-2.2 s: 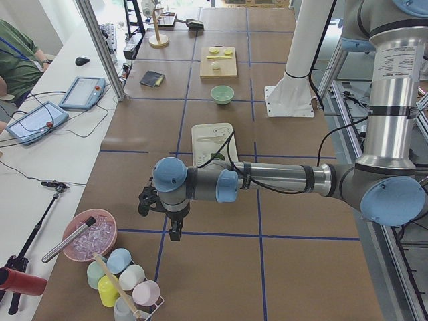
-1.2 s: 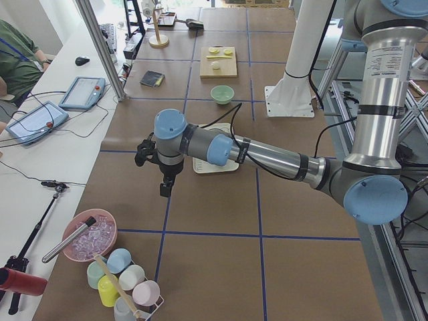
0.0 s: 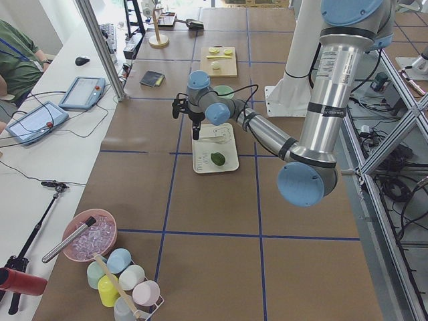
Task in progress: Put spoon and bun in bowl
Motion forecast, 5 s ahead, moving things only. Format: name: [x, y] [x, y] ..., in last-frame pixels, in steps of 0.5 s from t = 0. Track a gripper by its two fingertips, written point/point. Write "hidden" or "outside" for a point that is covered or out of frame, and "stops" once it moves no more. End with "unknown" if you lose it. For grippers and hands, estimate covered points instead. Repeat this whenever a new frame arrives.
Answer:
white spoon: [211, 139] [211, 139] [211, 139] [211, 139] [211, 138] [211, 138] [211, 131] [211, 121] [207, 109] [203, 96] [204, 95]
robot's left gripper: [195, 139]/[197, 124] [203, 137]/[203, 124] [205, 142]/[204, 131] [207, 143]/[207, 135] [208, 143]/[208, 136] [208, 140]/[208, 137] [208, 134]/[208, 132] [207, 120]/[207, 117] [201, 103]/[200, 100] [200, 97]/[199, 95] [202, 96]/[201, 93]
robot's right gripper: outside [205, 2]/outside [204, 3]/outside [204, 4]/[206, 0] [204, 4]/[206, 0] [205, 4]/[206, 1] [205, 6]/[206, 3] [202, 18]/[204, 15] [205, 34]/[207, 30] [211, 53]/[213, 48] [217, 63]/[218, 57]

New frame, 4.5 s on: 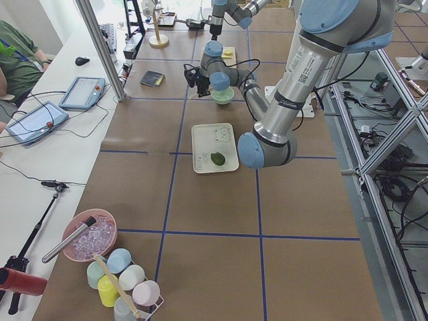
white spoon: [203, 96] [204, 95] [205, 95] [208, 94] [210, 93] [213, 92] [216, 93] [218, 96] stops
robot's left gripper: [200, 97]/[199, 95] [202, 96]/[201, 93] [203, 96]/[202, 94] [203, 96]/[201, 94] [203, 96]/[202, 94] [209, 94]/[207, 92] [215, 92]/[214, 90] [216, 94]/[212, 85] [205, 96]/[202, 83] [193, 107]/[193, 94] [185, 117]/[187, 104]
robot's right gripper: [211, 53]/[213, 48] [217, 63]/[218, 57] [215, 66]/[216, 60] [214, 67]/[216, 61] [215, 67]/[215, 64] [212, 63]/[213, 62] [210, 59]/[210, 59] [209, 59]/[209, 59] [209, 65]/[209, 64] [215, 78]/[215, 77] [217, 84]/[217, 83]

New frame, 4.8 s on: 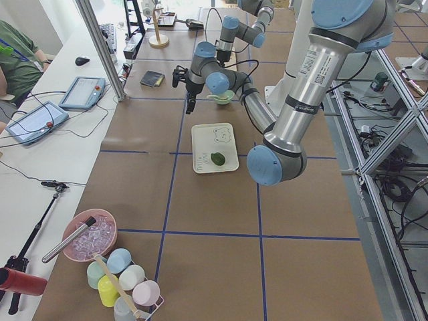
robot's left gripper: [188, 113]/[189, 100] [183, 121]/[185, 108] [174, 134]/[179, 120] [165, 148]/[172, 134] [162, 169]/[171, 153] [166, 198]/[175, 179] [176, 220]/[183, 198] [180, 223]/[186, 200] [181, 224]/[187, 201] [185, 228]/[190, 205] [188, 231]/[193, 208]
robot's right gripper: [217, 83]/[217, 82] [217, 84]/[218, 82] [218, 84]/[220, 79] [220, 86]/[222, 81] [217, 78]/[219, 72] [206, 56]/[207, 49] [202, 30]/[201, 24] [205, 10]/[203, 5] [213, 5]/outside stops

